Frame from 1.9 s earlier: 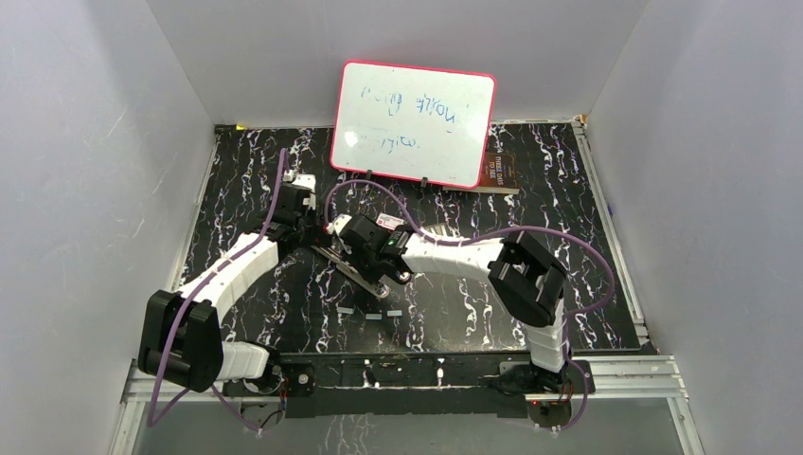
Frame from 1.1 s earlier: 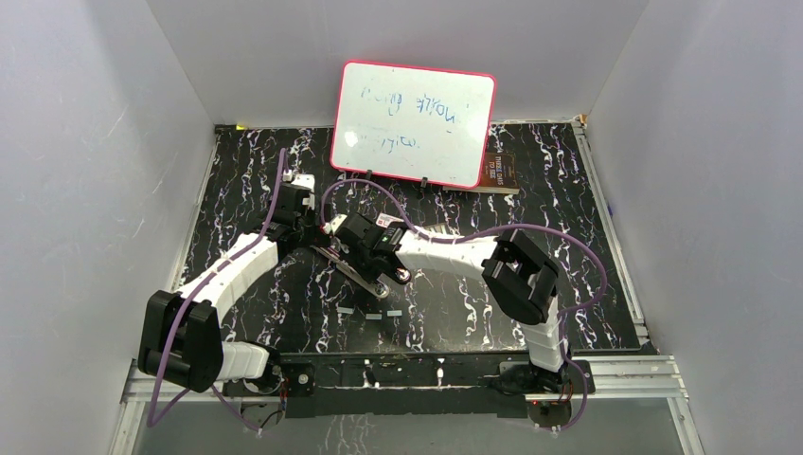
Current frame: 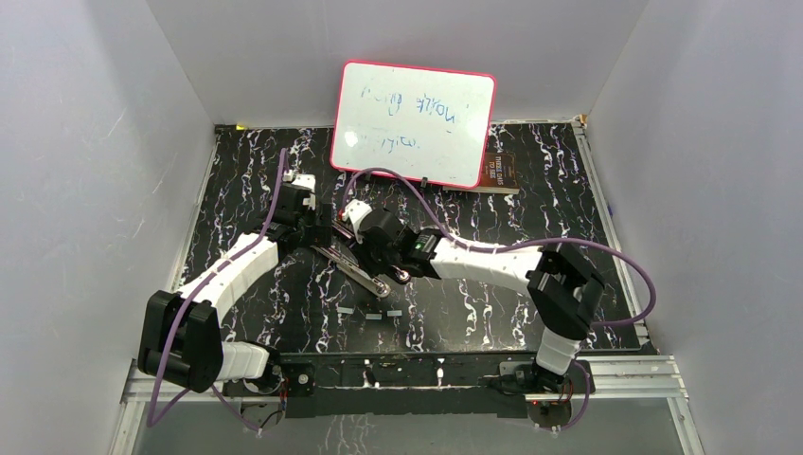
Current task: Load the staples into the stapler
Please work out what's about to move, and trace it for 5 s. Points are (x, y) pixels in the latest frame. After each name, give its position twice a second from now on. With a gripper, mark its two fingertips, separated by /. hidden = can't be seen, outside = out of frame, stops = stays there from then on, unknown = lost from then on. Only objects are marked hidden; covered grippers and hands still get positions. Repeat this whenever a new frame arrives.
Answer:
robot's right gripper: (361, 265)/(368, 258) (362, 271)/(368, 266) (359, 267)/(363, 263) (364, 274)/(369, 269) (374, 272)/(380, 265) (395, 300)/(402, 286) (402, 323)/(404, 306) (400, 319)/(401, 301) (397, 321)/(397, 308) (395, 316)/(395, 308) (391, 310)/(391, 308)

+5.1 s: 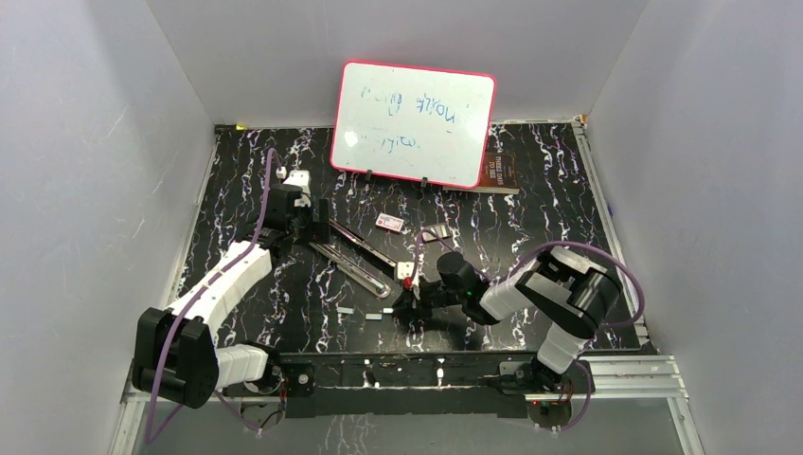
silver staple strip: (389, 310) (379, 285) (368, 268) hidden hidden hidden hidden hidden hidden hidden hidden
robot's right gripper: (391, 310)/(391, 308) (377, 279)/(378, 276) (365, 270)/(366, 268) stops

